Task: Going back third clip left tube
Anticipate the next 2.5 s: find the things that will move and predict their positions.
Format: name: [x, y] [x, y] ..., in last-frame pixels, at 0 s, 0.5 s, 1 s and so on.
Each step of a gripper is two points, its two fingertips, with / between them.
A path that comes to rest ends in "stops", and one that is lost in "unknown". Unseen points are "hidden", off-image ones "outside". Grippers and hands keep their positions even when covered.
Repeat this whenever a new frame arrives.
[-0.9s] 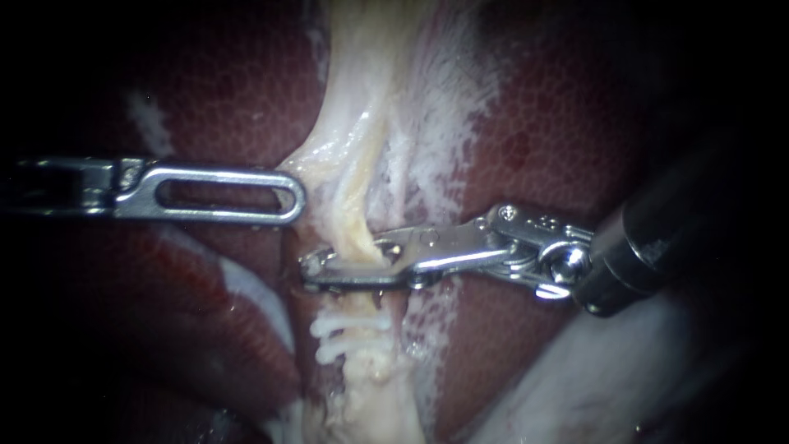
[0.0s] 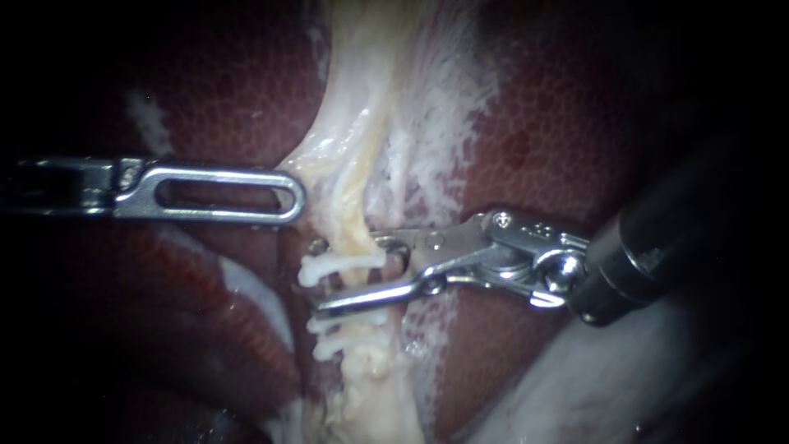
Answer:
white surgical clip: [341, 265] [341, 267] [341, 269] [341, 271] [348, 270] [358, 269]
left gripper: [304, 200]/[298, 196] [303, 200]/[297, 196] [302, 200]/[296, 196] [301, 200]/[295, 196] [307, 201]/[301, 197] [328, 202]/[322, 198]
right gripper: [311, 244]/[316, 308] [365, 236]/[369, 305] [420, 228]/[423, 302] [475, 220]/[477, 298] [480, 217]/[483, 298] [482, 216]/[486, 298]

